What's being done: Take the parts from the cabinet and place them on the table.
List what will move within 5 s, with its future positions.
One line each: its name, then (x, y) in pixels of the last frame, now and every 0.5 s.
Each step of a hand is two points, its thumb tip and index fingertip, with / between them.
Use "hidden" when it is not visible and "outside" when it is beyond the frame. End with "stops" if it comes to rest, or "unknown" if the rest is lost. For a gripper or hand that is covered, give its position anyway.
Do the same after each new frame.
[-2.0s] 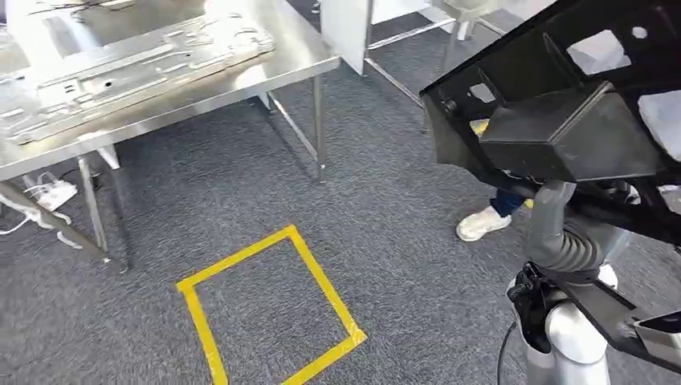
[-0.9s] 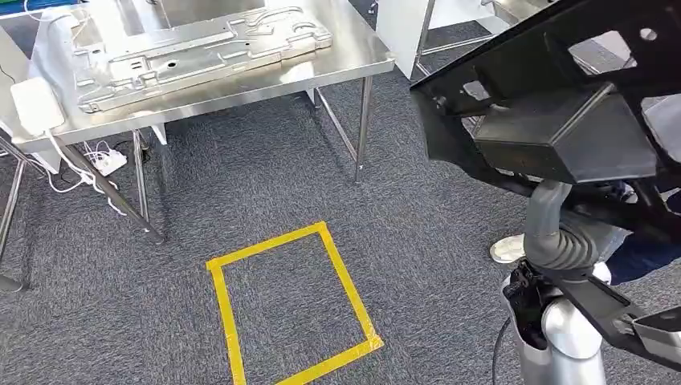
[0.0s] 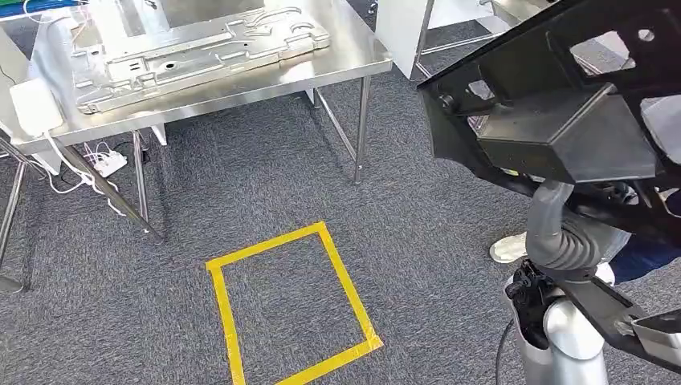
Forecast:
black plastic panel: (598, 131) (604, 139) (596, 132) (599, 135) (603, 139) (608, 143) (614, 147) (619, 151) (614, 145) (611, 151) (626, 157)
right robot hand: (560, 181)/(596, 174) (567, 189)/(603, 183) (560, 182)/(596, 175) (562, 185)/(598, 178) (564, 188)/(601, 181) (570, 192)/(607, 186) (577, 197)/(613, 191) (584, 201)/(620, 196) (578, 195)/(614, 190) (575, 202)/(611, 197) (590, 208)/(627, 203)

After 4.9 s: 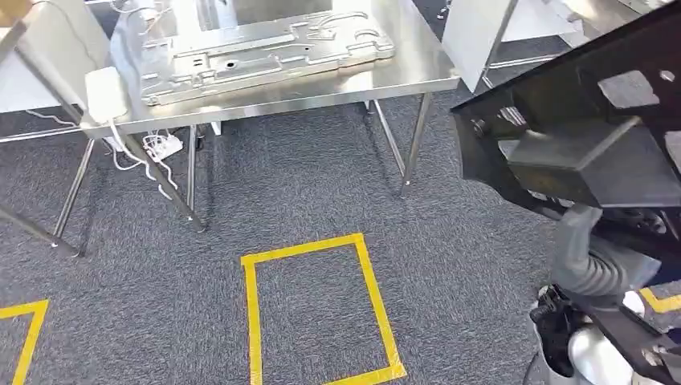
black plastic panel: (625, 156) (633, 159) (637, 158) (622, 151) (629, 159) (635, 166) (632, 165) (624, 157) (629, 157) (639, 161) (644, 166)
right robot hand: (588, 207)/(625, 202) (598, 209)/(634, 204) (602, 208)/(637, 204) (586, 201)/(622, 196) (592, 209)/(629, 204) (599, 216)/(635, 211) (596, 215)/(633, 211) (588, 208)/(624, 204) (593, 207)/(629, 203) (604, 212)/(640, 208) (609, 217)/(645, 213)

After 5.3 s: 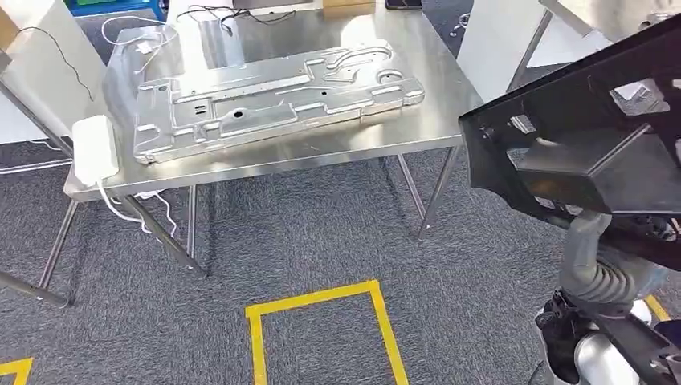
black plastic panel: (635, 162) (647, 171) (645, 170) (645, 170) (651, 174) (657, 179) (656, 177) (649, 171) (642, 165) (646, 166) (655, 171)
right robot hand: (599, 212)/(635, 207) (613, 223)/(648, 219) (610, 222)/(645, 217) (609, 221)/(644, 217) (616, 226)/(651, 221) (624, 230)/(658, 226) (622, 228)/(656, 223) (614, 221)/(649, 216) (606, 213)/(641, 209) (611, 215)/(646, 210) (621, 220)/(656, 216)

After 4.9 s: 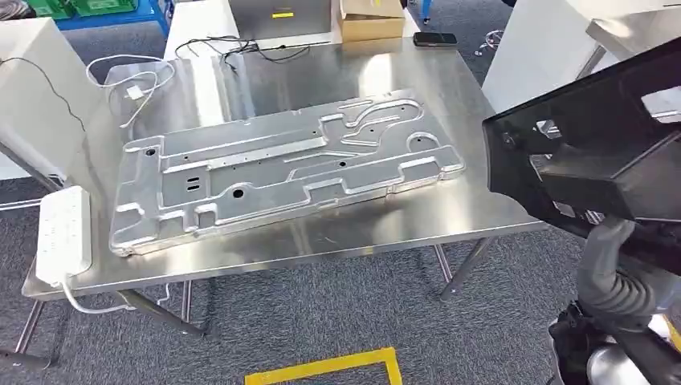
black plastic panel: (655, 171) (652, 171) (648, 170) (640, 171) (648, 172) (649, 177) (651, 170) (611, 156) (535, 187) (468, 177) (410, 152)
right robot hand: (621, 220)/(657, 216) (617, 220)/(652, 216) (613, 220)/(648, 216) (604, 221)/(640, 217) (613, 222)/(648, 218) (614, 227)/(650, 222) (613, 230)/(640, 216) (576, 217)/(589, 191) (525, 216)/(536, 195) (468, 196)/(475, 173) (410, 172)/(412, 145)

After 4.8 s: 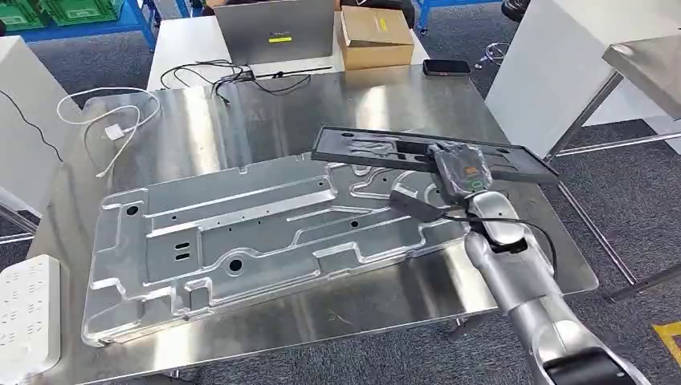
black plastic panel: (432, 155) (378, 147) (346, 158) (337, 192) (340, 188) (342, 185) (342, 192) (342, 199) (343, 204) (343, 204) (350, 202)
right robot hand: (431, 177)/(435, 149) (379, 166)/(378, 139) (354, 175)/(350, 150) (333, 210)/(336, 188) (337, 202)/(341, 167) (339, 192)/(344, 143) (332, 175)/(343, 106) (324, 157)/(341, 70) (311, 149)/(329, 46) (275, 179)/(276, 75) (278, 186)/(282, 89)

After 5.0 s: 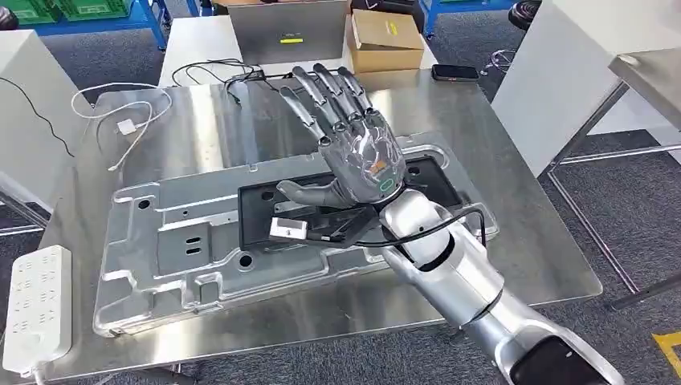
black plastic panel: (350, 202) (317, 201) (350, 186) (349, 175) (356, 163) (344, 147) (345, 133) (347, 118) (338, 102) (321, 87) (330, 70)
right robot hand: (278, 186)/(282, 89) (264, 189)/(264, 94) (276, 189)/(280, 94) (266, 195)/(268, 100) (267, 198)/(270, 104) (263, 204)/(262, 108) (263, 207)/(262, 111) (267, 208)/(268, 113) (264, 209)/(265, 115) (256, 211)/(254, 118) (256, 214)/(256, 122)

